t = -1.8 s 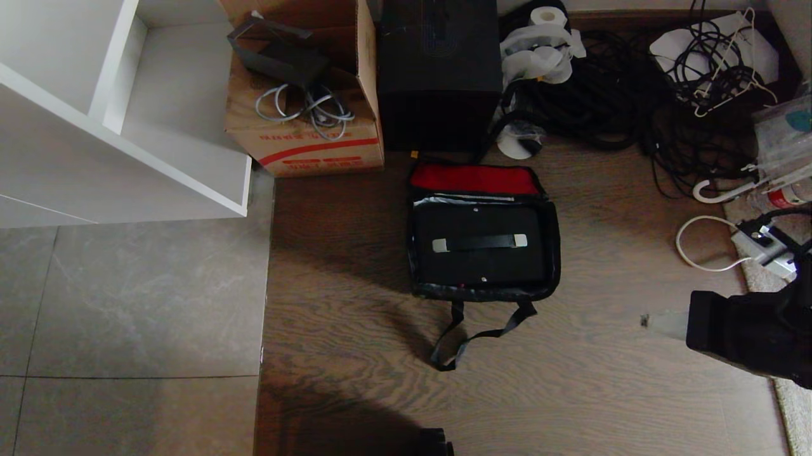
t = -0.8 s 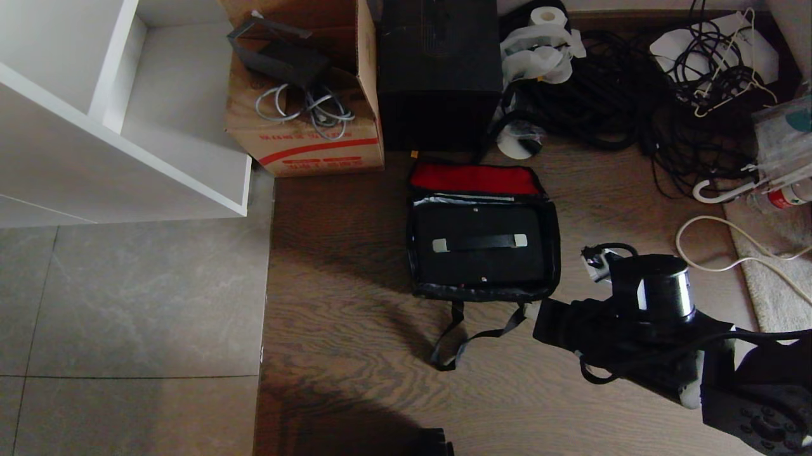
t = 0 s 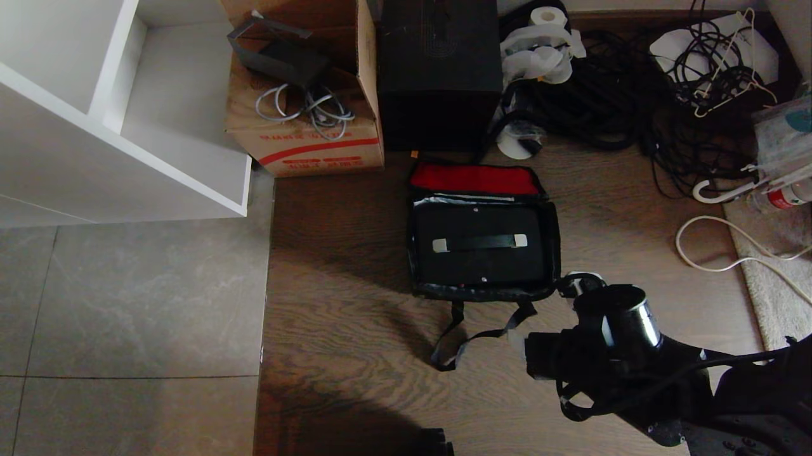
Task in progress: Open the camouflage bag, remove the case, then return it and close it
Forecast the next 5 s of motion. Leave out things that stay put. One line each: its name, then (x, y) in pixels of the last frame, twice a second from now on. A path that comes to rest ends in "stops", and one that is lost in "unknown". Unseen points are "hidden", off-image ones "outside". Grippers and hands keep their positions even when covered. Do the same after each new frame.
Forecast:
camouflage bag with red lining: (483, 238) (483, 238) (483, 238) (483, 238) (483, 238) (484, 244) (485, 252) stops
black case with handle: (480, 244) (480, 244) (480, 244) (480, 244) (480, 244) (481, 251) (482, 261) stops
robot's right gripper: (541, 339) (566, 350) (568, 344) (570, 346) (568, 345) (568, 347) (569, 349) (574, 353) (547, 318) (491, 271) (491, 255)

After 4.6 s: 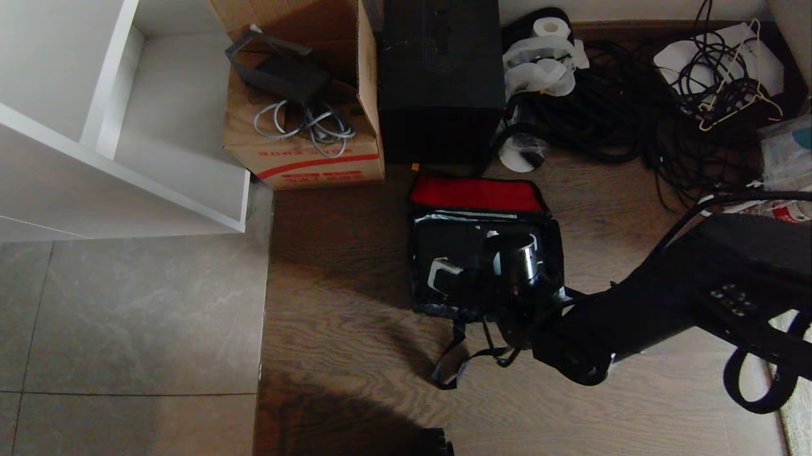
camouflage bag with red lining: (485, 255) (485, 255) (485, 255) (484, 254) (482, 248) (480, 241) (480, 238) (479, 236) (479, 231) stops
black case with handle: (482, 263) (482, 263) (482, 263) (482, 263) (479, 255) (477, 246) (476, 243) (476, 241) (476, 236) stops
robot's right gripper: (486, 264) (492, 258) (489, 252) (489, 258) (483, 233) (485, 215) (491, 224) (491, 230) (492, 233) (485, 228) (483, 233)

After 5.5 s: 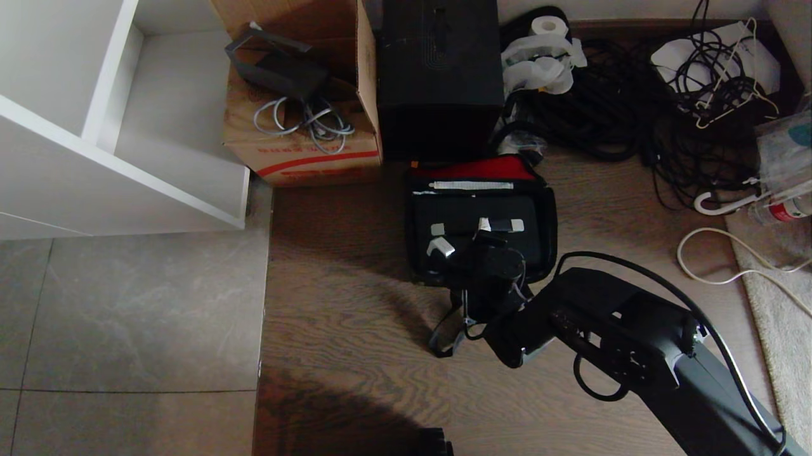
camouflage bag with red lining: (480, 225) (480, 244) (467, 254) (466, 256) (463, 256) (463, 255) (463, 250) stops
black case with handle: (477, 232) (476, 250) (463, 264) (462, 266) (460, 266) (459, 264) (460, 259) stops
robot's right gripper: (478, 243) (473, 257) (463, 266) (462, 274) (463, 267) (465, 262) (471, 260) (470, 260) (472, 252) (476, 255) (477, 261)

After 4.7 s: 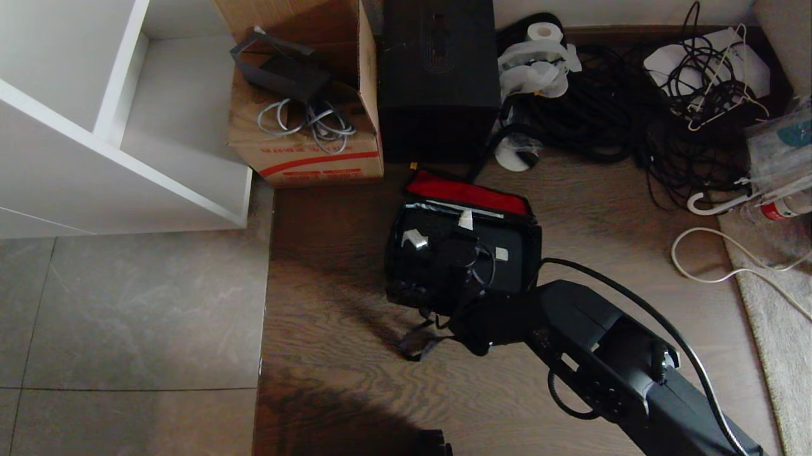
black case with handle: (461, 252) (462, 254) (465, 251) (469, 240) (475, 229) (478, 231) (474, 240) (469, 244) (472, 241) (477, 236) (478, 235)
robot's right gripper: (478, 257) (475, 259) (472, 240) (474, 213) (483, 188) (484, 190) (483, 208) (479, 215) (484, 220) (495, 202) (501, 194)

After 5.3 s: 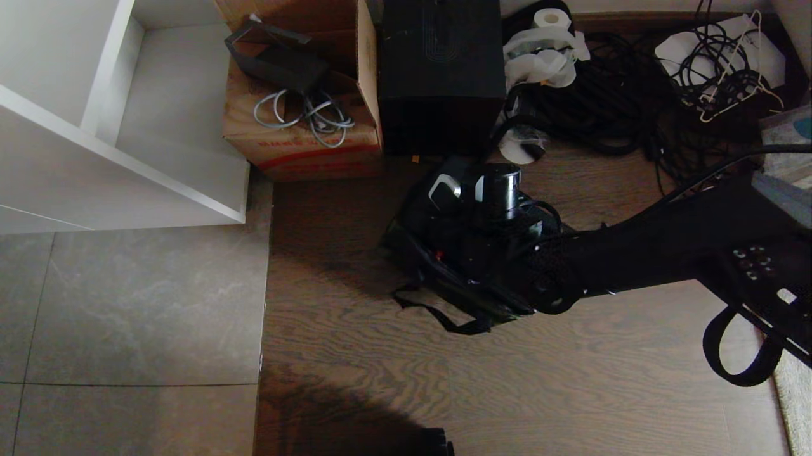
camouflage bag with red lining: (471, 244) (462, 248) (460, 248) (455, 247) (453, 242) (452, 243) (452, 244) (447, 246) (443, 248) stops
black case with handle: (480, 234) (470, 238) (468, 238) (464, 237) (462, 232) (460, 233) (459, 234) (454, 239) (449, 243) stops
robot's left gripper: outside outside outside outside outside outside (162, 399) (256, 315) (307, 269) (325, 258) (337, 241)
robot's right gripper: (495, 197) (483, 204) (478, 204) (474, 203) (471, 196) (470, 198) (469, 200) (467, 203) (455, 209) (453, 213) (451, 217)

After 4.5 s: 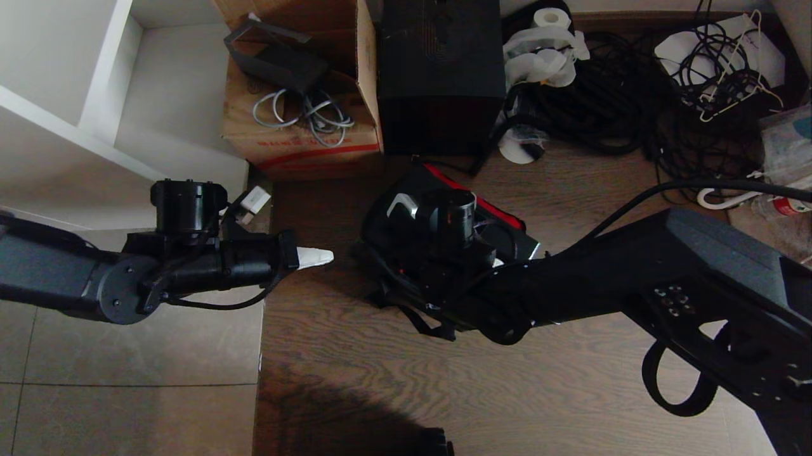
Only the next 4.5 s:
robot's left gripper: (323, 259) (336, 243) (351, 239) (355, 248) (352, 257) (348, 264) (322, 251) (259, 260) (168, 299) (106, 363)

